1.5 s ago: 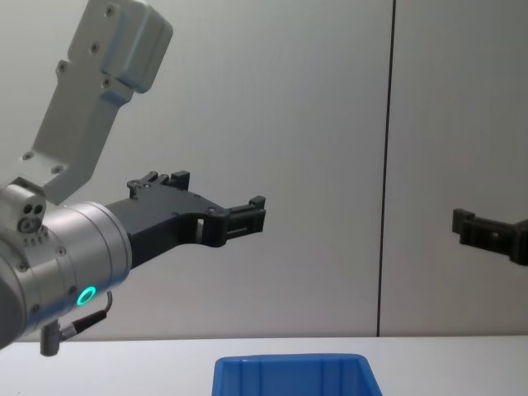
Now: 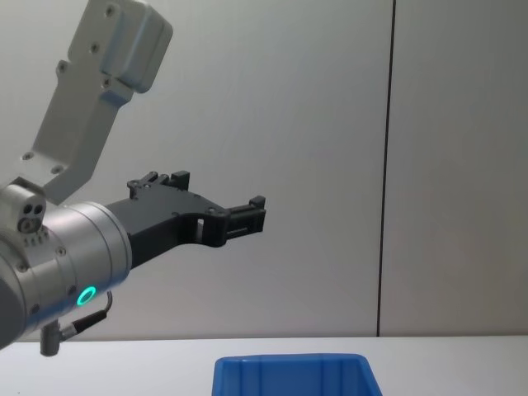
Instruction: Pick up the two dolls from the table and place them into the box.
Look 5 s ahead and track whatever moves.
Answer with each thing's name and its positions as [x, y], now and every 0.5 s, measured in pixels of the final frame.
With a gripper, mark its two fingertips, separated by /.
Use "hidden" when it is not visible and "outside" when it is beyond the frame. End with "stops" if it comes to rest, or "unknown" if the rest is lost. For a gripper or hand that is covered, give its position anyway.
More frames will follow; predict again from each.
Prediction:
right gripper: outside outside outside outside outside outside outside [372, 360]/[421, 329] [404, 382]/[452, 364] [423, 394]/[470, 384] outside

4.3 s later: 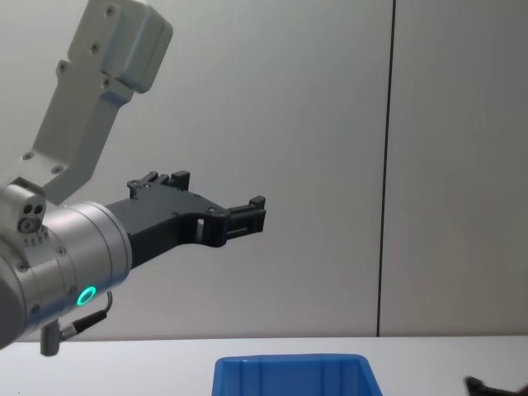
blue plush toy: hidden hidden hidden hidden hidden hidden [461, 377] [426, 360] [391, 343] [370, 332] hidden
right gripper: [423, 394]/[470, 384] outside outside outside outside outside [448, 360]/[467, 357] [414, 344]/[435, 341] [381, 327]/[402, 324] [351, 317]/[376, 313] [328, 317]/[357, 310]

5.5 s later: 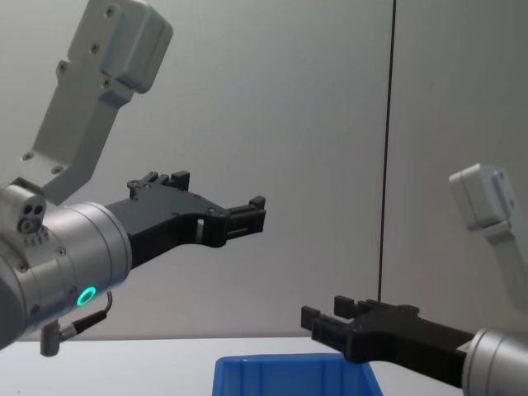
left gripper: [183, 181]/[259, 208] [183, 181]/[259, 208] [183, 181]/[259, 208] [183, 181]/[259, 208] [167, 205]/[244, 226] [152, 245]/[228, 260] [138, 298]/[213, 312] [128, 345]/[202, 360] [125, 378]/[198, 391] outside outside
right gripper: [305, 318]/[339, 306] [301, 325]/[356, 306] [346, 315]/[406, 299] [422, 317]/[488, 305] [459, 321]/[517, 309] [479, 323]/[526, 311] [483, 324]/[526, 312] stops

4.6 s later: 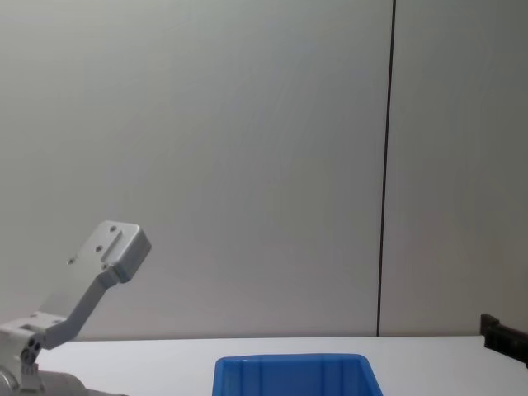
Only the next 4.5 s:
pink toy pig: hidden hidden hidden hidden hidden [164, 383] [200, 325] [235, 266] [269, 354] hidden
left gripper: outside outside outside outside outside [146, 383]/[178, 383] [185, 317]/[214, 321] [223, 251]/[249, 258] [261, 235]/[306, 247] [250, 217]/[308, 233]

